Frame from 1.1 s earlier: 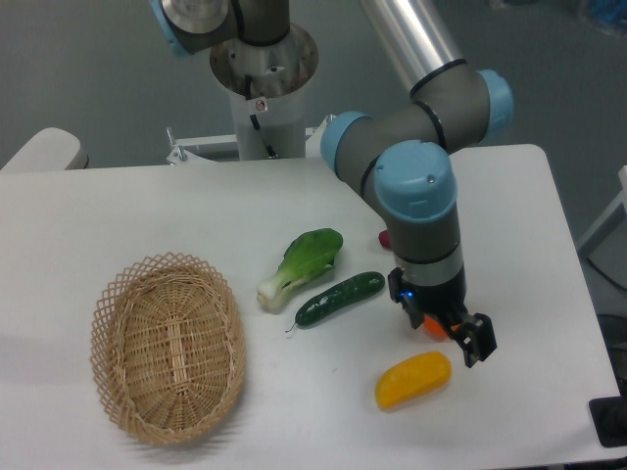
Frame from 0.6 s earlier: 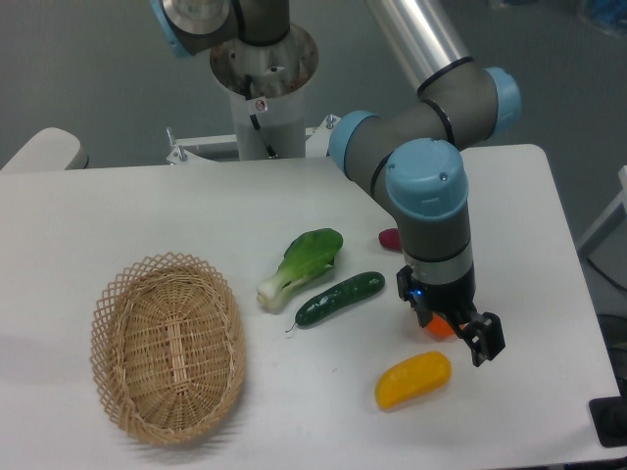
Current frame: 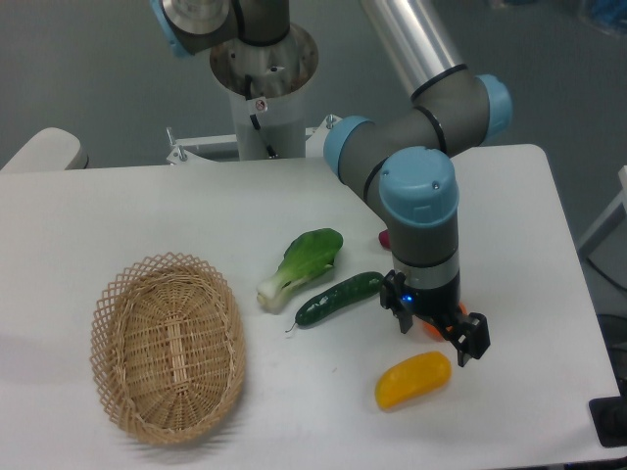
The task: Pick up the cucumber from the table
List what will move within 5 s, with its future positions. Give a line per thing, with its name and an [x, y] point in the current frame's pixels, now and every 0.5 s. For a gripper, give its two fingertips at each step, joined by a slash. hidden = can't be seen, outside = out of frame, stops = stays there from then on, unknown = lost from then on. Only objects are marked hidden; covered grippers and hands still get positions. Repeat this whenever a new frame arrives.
dark green cucumber: [340, 299] [340, 299] [340, 299] [340, 299] [340, 299] [340, 301] [343, 310] [350, 322] [332, 330] [306, 337] [303, 338]
gripper: [464, 361]/[411, 331] [432, 343]/[385, 313] [390, 310]/[358, 272] [376, 303]/[346, 265] [378, 303]/[349, 266] [371, 295]/[361, 283] [369, 295]/[363, 288] [380, 312]/[373, 303] [375, 315]/[365, 307] [330, 321]/[320, 314] [335, 317]/[324, 309]

